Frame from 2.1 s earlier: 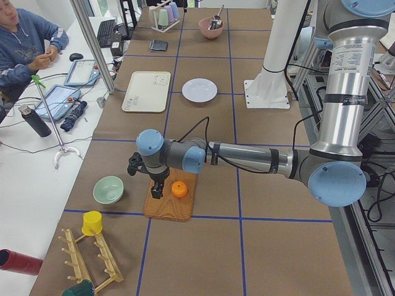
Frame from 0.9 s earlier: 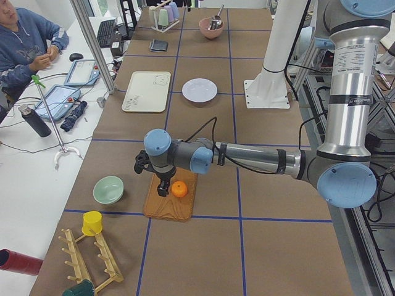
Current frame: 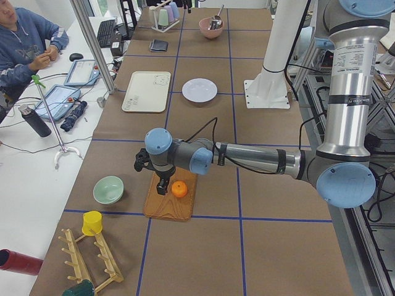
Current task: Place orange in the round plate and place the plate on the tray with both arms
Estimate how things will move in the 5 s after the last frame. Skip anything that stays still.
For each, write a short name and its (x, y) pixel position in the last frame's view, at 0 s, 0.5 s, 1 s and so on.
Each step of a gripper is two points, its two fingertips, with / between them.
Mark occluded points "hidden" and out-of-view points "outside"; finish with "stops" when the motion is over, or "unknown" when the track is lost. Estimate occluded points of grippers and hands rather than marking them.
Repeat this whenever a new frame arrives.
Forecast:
orange: (179, 189) (179, 189) (179, 189) (179, 189) (179, 189) (179, 189) (179, 189) (178, 167) (181, 130) (192, 86) (201, 87)
robot's left gripper: (165, 191)/(172, 172) (169, 188)/(174, 170) (169, 193)/(175, 177) (170, 196)/(176, 180) (172, 197)/(177, 181) (174, 197)/(178, 181) (175, 196)/(179, 182) (176, 177)/(178, 164) (180, 127)/(179, 116) (191, 91)/(189, 83) (201, 92)/(199, 84)

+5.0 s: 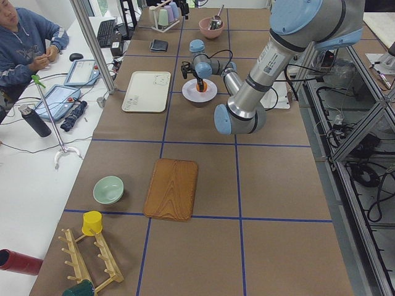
robot's left gripper: (201, 92)/(199, 84) (202, 94)/(200, 86) (200, 91)/(198, 81) (196, 90)/(194, 79) (186, 98)/(184, 87) (179, 107)/(177, 96) stops
robot's right gripper: (186, 19)/(183, 16) (187, 20)/(183, 17) (187, 22)/(183, 19) (188, 37)/(186, 33) (195, 62)/(196, 60) (201, 75)/(204, 75) (200, 78)/(204, 78) (199, 80)/(204, 80) (200, 81)/(204, 82) stops

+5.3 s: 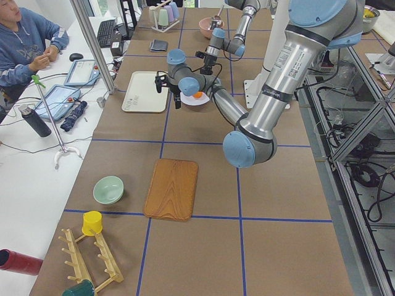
orange: (197, 92) (192, 92) (186, 92) (177, 91) (163, 89) (149, 87) (145, 88) (144, 89) stops
round white plate: (196, 92) (192, 91) (188, 89) (180, 87) (168, 86) (155, 85) (151, 86) (149, 87) stops
robot's left gripper: (177, 109)/(176, 97) (177, 110)/(176, 98) (177, 110)/(176, 98) (177, 109)/(175, 97) (176, 109)/(174, 96) (180, 110)/(178, 97) (180, 110)/(178, 97) (180, 112)/(178, 99) (180, 114)/(178, 101) (178, 121)/(178, 108) (171, 136)/(173, 123)
robot's right gripper: (201, 84)/(202, 84) (196, 77)/(196, 78) (194, 75)/(194, 75) (189, 70)/(190, 71) (175, 74)/(176, 75) (162, 74)/(162, 74) (157, 78)/(158, 79) (161, 75)/(164, 78) (180, 66)/(187, 72) (172, 52)/(177, 53) (167, 33)/(169, 30)

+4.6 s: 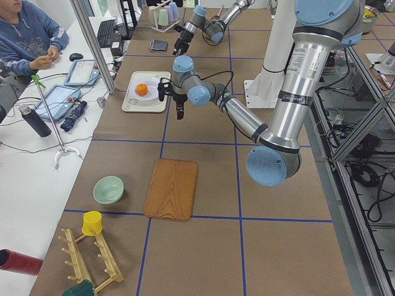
robot's left gripper: (178, 123)/(178, 110) (170, 139)/(172, 126) (165, 155)/(169, 139) (164, 157)/(169, 140) (164, 161)/(168, 143) (164, 158)/(167, 140) (166, 161)/(171, 143) (167, 163)/(172, 145) (168, 163)/(173, 145) (167, 164)/(172, 145) (163, 169)/(169, 151)
robot's right gripper: (171, 49)/(175, 50) (167, 31)/(169, 27) (173, 16)/(172, 12) (175, 10)/(173, 6) (175, 10)/(173, 5) (176, 15)/(173, 10) (176, 18)/(173, 13) (176, 19)/(173, 14) (178, 16)/(175, 11) stops

